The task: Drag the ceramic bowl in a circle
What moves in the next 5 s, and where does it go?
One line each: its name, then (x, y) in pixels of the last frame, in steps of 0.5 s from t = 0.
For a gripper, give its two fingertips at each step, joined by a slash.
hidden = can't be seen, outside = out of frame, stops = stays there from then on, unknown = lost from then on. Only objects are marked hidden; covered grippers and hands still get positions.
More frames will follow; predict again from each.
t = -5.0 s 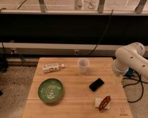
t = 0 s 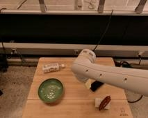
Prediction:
robot's right gripper: (87, 88)/(73, 75) (83, 90)/(68, 78) (79, 90)/(63, 80) (77, 90)/(61, 81) (74, 89)/(57, 83) (72, 89)/(56, 84) (71, 89)/(55, 84) (71, 90)/(55, 85) stops

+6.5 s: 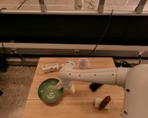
green ceramic bowl: (51, 91) (51, 91) (51, 91) (53, 95) (56, 97) (62, 93) (63, 88) (55, 86) (52, 92) (56, 98) (60, 102)
robot's right gripper: (72, 93)/(57, 89) (68, 94)/(59, 92) (62, 94)/(61, 94) (61, 97)/(60, 97) (69, 99)/(68, 99) (76, 97)/(75, 97) (75, 90)/(74, 90) (66, 88)/(65, 88) (54, 94)/(53, 94) (57, 102)/(56, 102) (73, 104)/(72, 104)

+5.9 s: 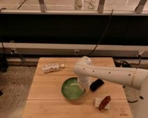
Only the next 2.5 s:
green ceramic bowl: (74, 89) (65, 85) (55, 88) (52, 95) (60, 97) (68, 95)
robot's right gripper: (85, 92)/(84, 92) (77, 88)/(76, 88) (66, 90)/(65, 90) (64, 96)/(63, 97) (73, 99)/(72, 99) (83, 98)/(76, 97)

